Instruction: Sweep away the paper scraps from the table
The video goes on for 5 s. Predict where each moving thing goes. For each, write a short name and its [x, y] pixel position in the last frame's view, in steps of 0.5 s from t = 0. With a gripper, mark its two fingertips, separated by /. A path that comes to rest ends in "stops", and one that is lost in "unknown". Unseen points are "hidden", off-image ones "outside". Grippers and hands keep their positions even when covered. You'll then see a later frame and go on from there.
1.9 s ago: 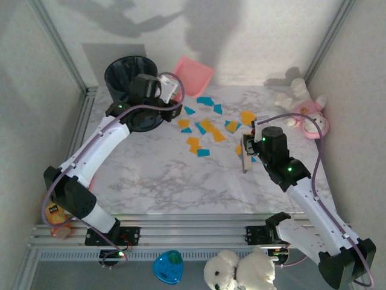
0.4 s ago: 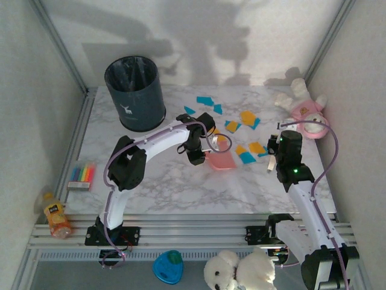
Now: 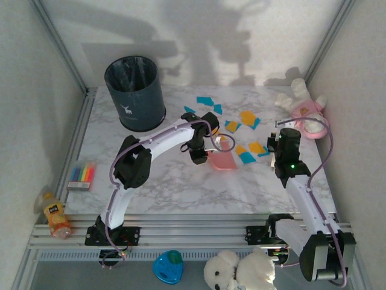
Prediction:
pink dustpan: [220, 155] [221, 155] [221, 155] [222, 155] [223, 155] [223, 155] [223, 155] [222, 155] [222, 155] [222, 145] [223, 125]
beige hand brush: [275, 149] [275, 144] [269, 144] [256, 144] [244, 150] [242, 150] [243, 153] [241, 154] [243, 153] [249, 149] [253, 148]
blue paper scrap: [247, 158] [247, 158] [247, 158] [247, 158] [233, 159] [227, 163] [227, 162] [226, 162] [225, 161] [226, 152] [229, 132]
orange paper scrap: [241, 150] [241, 150] [241, 150] [241, 150] [229, 152] [221, 156] [221, 156] [220, 156] [219, 156] [220, 147] [221, 128]
orange paper scrap: [256, 148] [256, 148] [256, 147] [247, 147] [233, 150] [227, 154] [227, 154] [226, 154] [225, 154] [226, 144] [227, 123]
robot's left gripper: [199, 158]/[200, 162] [199, 158]/[200, 162] [200, 157]/[201, 162] [200, 158]/[201, 162] [200, 158]/[202, 162] [200, 158]/[202, 162] [200, 158]/[202, 162] [200, 158]/[202, 162] [200, 158]/[202, 163] [201, 153]/[202, 158] [203, 139]/[205, 143]
robot's right gripper: [277, 134]/[282, 134] [274, 130]/[279, 130] [267, 129]/[272, 128] [253, 130]/[258, 129] [240, 134]/[244, 132] [239, 134]/[243, 132] [242, 134]/[247, 133] [236, 138]/[240, 136] [239, 137]/[244, 135] [254, 130]/[259, 129] [256, 131]/[261, 131]

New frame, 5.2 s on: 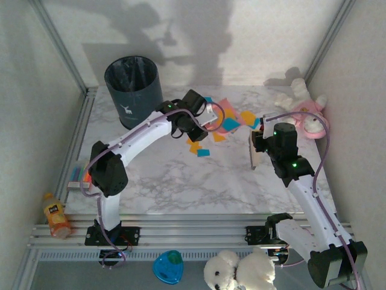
pink dustpan: [224, 117] [204, 94] [184, 72] [163, 50] [150, 48] [144, 50] [140, 53] [137, 57] [135, 60] [136, 52] [145, 46]
beige hand brush: [255, 148] [254, 149] [252, 149] [251, 150] [251, 150] [251, 150] [251, 150] [251, 150] [251, 150] [250, 150] [243, 148]
blue paper scrap: [230, 124] [209, 101] [188, 78] [167, 54] [150, 54] [144, 55] hidden hidden hidden hidden hidden
orange paper scrap: [222, 120] [201, 99] [180, 78] [159, 57] [149, 59] hidden hidden hidden hidden hidden hidden
orange paper scrap: [228, 115] [206, 93] [183, 72] [161, 51] [150, 53] hidden hidden hidden hidden hidden hidden
robot's left gripper: [201, 131]/[204, 135] [192, 111]/[196, 114] [181, 92]/[186, 94] [162, 78]/[166, 78] [155, 76]/[158, 74] [152, 76]/[152, 73] [151, 75]/[149, 71] [150, 76]/[148, 71] [149, 78]/[146, 73] [148, 75]/[146, 71] [150, 65]/[152, 63]
robot's right gripper: [256, 131]/[261, 131] [254, 132]/[259, 131] [252, 132]/[257, 131] [252, 133]/[257, 132] [251, 133]/[256, 132] [251, 133]/[256, 132] [251, 133]/[256, 132] [251, 133]/[256, 132] [251, 133]/[256, 132] [251, 133]/[256, 132] [247, 131]/[252, 130]

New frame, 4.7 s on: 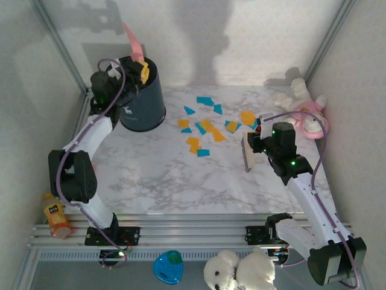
pink dustpan: [136, 47] [151, 46] [158, 85] [159, 109] [164, 120] [174, 131] [182, 148] [186, 158] stops
beige hand brush: [249, 150] [239, 146] [221, 144] [206, 142] [208, 144] [220, 145] [226, 142] [232, 143] [233, 146] [226, 149] [218, 150]
blue paper scrap: [203, 153] [203, 153] [203, 153] [203, 153] [206, 153] [215, 156] [216, 157] [217, 158] [217, 158] [216, 158] [213, 158]
orange paper scrap: [193, 141] [193, 141] [193, 141] [193, 141] [195, 142] [206, 144] [211, 146] [212, 147] [212, 147] [212, 147] [208, 147]
orange paper scrap: [195, 149] [195, 149] [195, 149] [195, 149] [198, 150] [208, 151] stops
robot's left gripper: [148, 69]/[147, 65] [153, 79]/[157, 78] [146, 115]/[151, 117] [141, 132]/[146, 135] [145, 141]/[149, 144] [153, 147]/[156, 151] [161, 161]/[164, 165] [162, 164]/[164, 169] [165, 165]/[167, 169] stops
robot's right gripper: [250, 133]/[255, 132] [243, 129]/[248, 128] [227, 125]/[231, 125] [211, 120]/[214, 120] [212, 123]/[216, 123] [224, 126]/[228, 125] [229, 124]/[233, 123] [234, 124]/[238, 123] [228, 128]/[233, 127] [221, 132]/[225, 130] [211, 135]/[215, 132]

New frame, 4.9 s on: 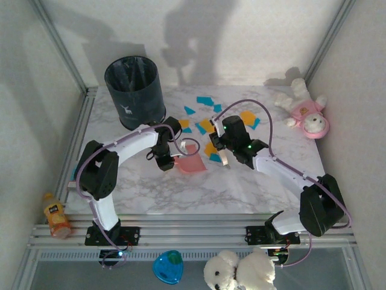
pink dustpan: [189, 159] [189, 159] [189, 159] [189, 157] [189, 154] [190, 152] [191, 152] [189, 150] [188, 148] stops
beige hand brush: [220, 150] [212, 152] [214, 148] [222, 145] [221, 142] [215, 142] [211, 144] [213, 139] [218, 132] [216, 125] [211, 125]
blue paper scrap: [215, 158] [204, 162] [200, 163] [199, 160] [198, 156] [198, 156] [196, 158] [192, 159] [191, 156] stops
orange paper scrap: [211, 147] [198, 149] [192, 149] [192, 147] [191, 145] [191, 144] [189, 148] [184, 152] [183, 151] stops
orange paper scrap: [209, 152] [199, 155] [195, 156] [194, 153] [195, 150] [195, 149] [192, 152] [187, 155] [186, 152] stops
orange paper scrap: hidden hidden [207, 140] [207, 139] [207, 139] [204, 142] [198, 149] [192, 151] [191, 149] stops
robot's left gripper: [166, 164]/[168, 168] [166, 164]/[168, 168] [166, 164]/[168, 168] [165, 163]/[168, 167] [166, 160]/[168, 164] [166, 159]/[169, 163] [167, 159]/[169, 163] [166, 159]/[169, 162] stops
robot's right gripper: [213, 134]/[217, 132] [204, 137]/[208, 134] [206, 134]/[210, 131] [219, 127]/[223, 125] [216, 123]/[220, 121] [204, 127]/[208, 124] [199, 132]/[203, 129] [206, 122]/[210, 119] [212, 112]/[217, 110] [207, 103]/[211, 101] [200, 110]/[204, 108]

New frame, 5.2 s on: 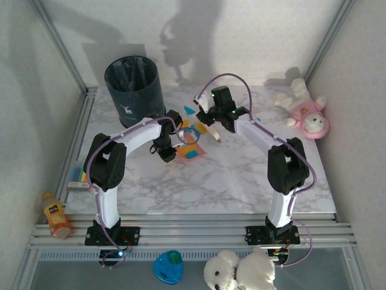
pink dustpan: [188, 147] [188, 147] [188, 147] [188, 147] [188, 147] [188, 147] [188, 147] [188, 147] [188, 147] [188, 146] [192, 140]
beige hand brush: [208, 127] [212, 135] [213, 127] [209, 130] [202, 138] [205, 137] [207, 136] [204, 136] [201, 136] [201, 136] [214, 135]
blue paper scrap: [191, 155] [192, 154] [192, 154] [192, 154] [192, 153] [192, 153] [192, 153] [192, 153] [192, 153] [193, 152] [197, 146]
orange paper scrap: [201, 128] [193, 137] [193, 137] [193, 137] [190, 139] [190, 139] [191, 139] [190, 139] [190, 139] [190, 139] [193, 134]
blue paper scrap: [196, 130] [198, 135] [198, 135] [198, 135] [195, 147] [195, 147] [195, 147] [195, 148] [195, 148] [195, 147] [199, 142]
robot's right gripper: [199, 115]/[202, 111] [202, 122]/[205, 118] [204, 113]/[207, 110] [198, 116]/[202, 113] [193, 124]/[195, 120] [195, 125]/[198, 122] [199, 120]/[202, 117] [198, 117]/[202, 114] [190, 123]/[193, 119] [191, 119]/[194, 116] [210, 119]/[214, 117]

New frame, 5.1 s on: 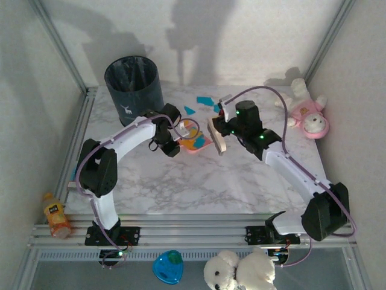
pink dustpan: [194, 138] [198, 120] [202, 101] [195, 80] [172, 56] [155, 51] [148, 49] [144, 51] [137, 54] [135, 55] [134, 57]
beige hand brush: [218, 134] [229, 136] [240, 139] [240, 140] stops
blue paper scrap: [198, 144] [203, 125] [206, 105] [200, 83] [179, 55] [163, 48] hidden hidden hidden hidden hidden
orange paper scrap: [188, 141] [192, 122] [195, 103] [189, 84] [167, 61] [154, 58] hidden hidden hidden hidden hidden
orange paper scrap: [191, 143] [195, 125] [198, 107] [192, 87] [171, 62] [156, 59] hidden hidden hidden hidden hidden
orange paper scrap: [194, 140] [198, 120] [201, 100] [193, 79] [172, 56] [158, 52] hidden hidden hidden hidden hidden
orange paper scrap: [194, 132] [198, 113] [201, 94] [193, 73] [171, 48] [152, 47] [143, 50] [139, 58] [134, 66] hidden hidden
blue paper scrap: [200, 140] [205, 120] [209, 100] [202, 78] [180, 49] [158, 45] [146, 46] hidden hidden hidden hidden
robot's left gripper: [172, 150]/[175, 153] [182, 134]/[186, 136] [184, 122]/[188, 124] [180, 104]/[185, 105] [167, 84]/[171, 83] [155, 79]/[157, 76] [154, 74]/[155, 71] [153, 76]/[152, 71] [150, 77]/[148, 72] [147, 73]/[144, 69] [149, 73]/[146, 69]
robot's right gripper: [215, 118]/[219, 116] [229, 118]/[234, 117] [238, 121]/[244, 119] [239, 122]/[244, 121] stops

